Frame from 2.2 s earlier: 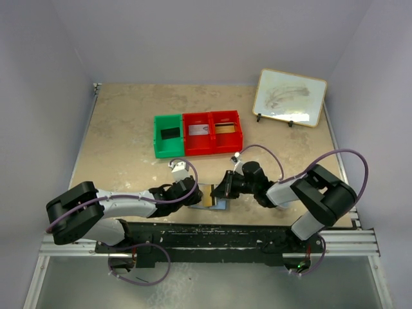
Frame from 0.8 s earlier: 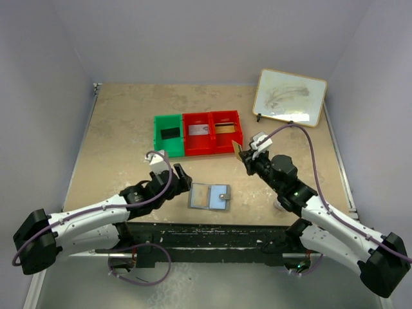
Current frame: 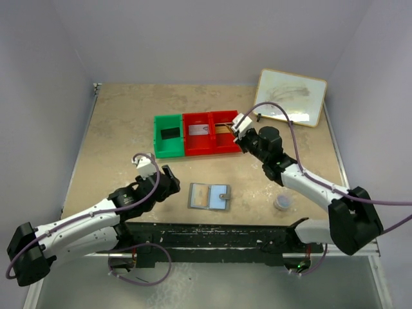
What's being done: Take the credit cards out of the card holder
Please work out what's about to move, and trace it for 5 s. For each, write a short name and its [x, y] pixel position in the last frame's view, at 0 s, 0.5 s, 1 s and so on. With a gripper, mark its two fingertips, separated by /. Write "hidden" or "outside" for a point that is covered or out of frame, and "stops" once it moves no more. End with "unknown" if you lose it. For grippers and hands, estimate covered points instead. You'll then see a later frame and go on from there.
robot's left gripper: [161, 187]/[178, 181] [162, 187]/[179, 180] [161, 189]/[177, 183] [160, 189]/[176, 183] [160, 188]/[177, 183] [161, 188]/[177, 182] [161, 187]/[177, 182] [161, 188]/[178, 182] [162, 188]/[179, 183] [160, 184]/[176, 178] [146, 169]/[166, 161]
robot's right gripper: [234, 132]/[234, 132] [231, 127]/[231, 127] [228, 123]/[228, 123] [227, 122]/[227, 122] [228, 121]/[228, 121] [228, 124]/[228, 124] [227, 131]/[228, 128] [227, 132]/[229, 125] [226, 128]/[230, 120] [231, 115]/[250, 106] [234, 149]/[250, 149]

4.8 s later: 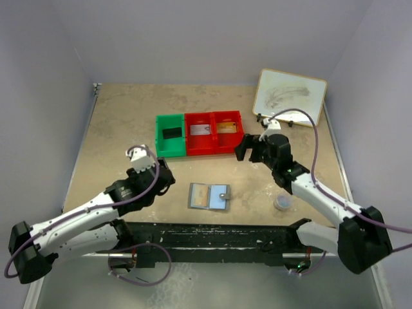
robot's left gripper: [151, 179]/[170, 172] [125, 160]/[146, 151] [113, 161]/[134, 151] [111, 161]/[132, 152] [110, 162]/[131, 152] [111, 162]/[132, 152] [112, 162]/[133, 153] [123, 162]/[142, 155] [172, 185]/[183, 181] [189, 191]/[198, 189] [188, 193]/[195, 191]
robot's right gripper: [235, 147]/[254, 146] [222, 160]/[236, 160] [204, 175]/[221, 174] [193, 184]/[209, 183] [193, 188]/[207, 187] [194, 190]/[208, 189] stops

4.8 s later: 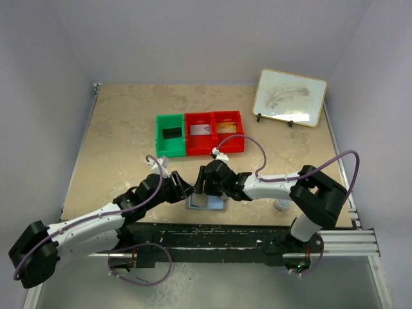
gold credit card: [200, 197] [200, 197] [200, 197] [203, 196] [207, 195] [212, 196] [213, 198] [213, 199] [214, 199] hidden [216, 193]
robot's left gripper: [189, 192]/[196, 190] [190, 198]/[195, 196] [196, 198]/[199, 197] [198, 199]/[200, 198] [213, 200]/[217, 200] [211, 200]/[217, 201] [190, 189]/[199, 189] [186, 193]/[195, 192] [194, 194]/[197, 193] [191, 201]/[201, 200] [191, 175]/[205, 174]
robot's right gripper: [194, 189]/[205, 190] [194, 189]/[205, 190] [194, 189]/[205, 190] [194, 187]/[211, 189] [214, 173]/[232, 178] [214, 175]/[232, 180] [203, 184]/[216, 186] [207, 197]/[217, 199] [207, 198]/[218, 199] [208, 219]/[220, 219] [218, 194]/[231, 199]

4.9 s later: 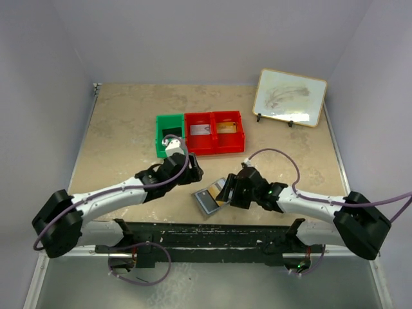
gold credit card: [217, 193] [212, 190] [211, 193] [208, 195] [207, 196] [207, 197] [207, 198] [207, 198] [207, 198] [208, 196] [209, 193]
robot's left gripper: [188, 175]/[203, 173] [193, 190]/[205, 189] [208, 207]/[218, 206] [201, 189]/[213, 190] [192, 182]/[201, 182] [197, 187]/[203, 188] [202, 188]/[207, 189] [196, 190]/[201, 191] [198, 190]/[201, 191] [197, 191]/[200, 191] [186, 193]/[191, 194]
robot's right gripper: [217, 199]/[230, 203] [212, 182]/[225, 185] [199, 181]/[210, 180] [211, 170]/[223, 172] [206, 190]/[214, 192] [208, 196]/[214, 199] [208, 195]/[214, 199] [210, 195]/[215, 199] [211, 195]/[215, 199] [214, 197]/[216, 198] [214, 193]/[214, 193]

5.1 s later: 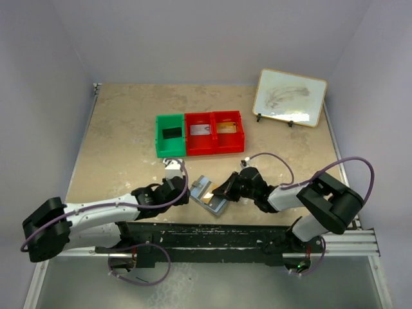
gold credit card: [209, 192] [204, 190] [204, 192] [204, 193] [205, 194] [205, 194] [205, 192] [206, 193] [208, 194] [211, 194] [218, 184]
robot's left gripper: [184, 192]/[190, 192] [186, 186]/[192, 186] [196, 188]/[206, 187] [197, 187]/[205, 186] [198, 188]/[205, 187] [197, 189]/[203, 187] [197, 189]/[202, 187] [197, 189]/[202, 188] [196, 189]/[201, 188] stops
robot's right gripper: [213, 192]/[213, 192] [208, 188]/[208, 188] [207, 189]/[207, 189] [208, 191]/[208, 191] [208, 192]/[210, 192] [207, 191]/[209, 193] [204, 192]/[206, 193] [205, 193]/[205, 193] [207, 194]/[207, 194] [211, 193]/[211, 193] [216, 187]/[216, 187]

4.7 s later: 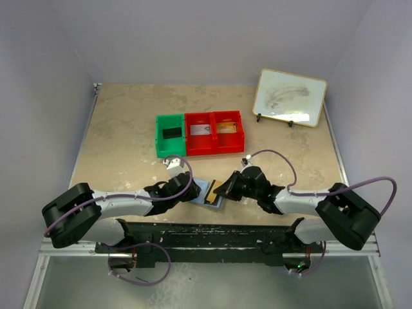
gold credit card: [214, 192] [222, 176] [232, 158] [245, 138] [239, 121] hidden hidden hidden hidden hidden hidden
robot's left gripper: [195, 190]/[200, 188] [189, 186]/[201, 183] [173, 176]/[189, 173] [144, 159]/[163, 155] [123, 157]/[142, 151] [123, 159]/[142, 153] stops
robot's right gripper: [214, 191]/[214, 191] [219, 179]/[219, 179] [235, 163]/[235, 163] [245, 141]/[245, 141] [241, 126]/[241, 126] [232, 120]/[232, 120] [227, 122]/[227, 122] [229, 120]/[229, 120] [231, 120]/[231, 120] [228, 124]/[229, 122] [227, 125]/[229, 122]

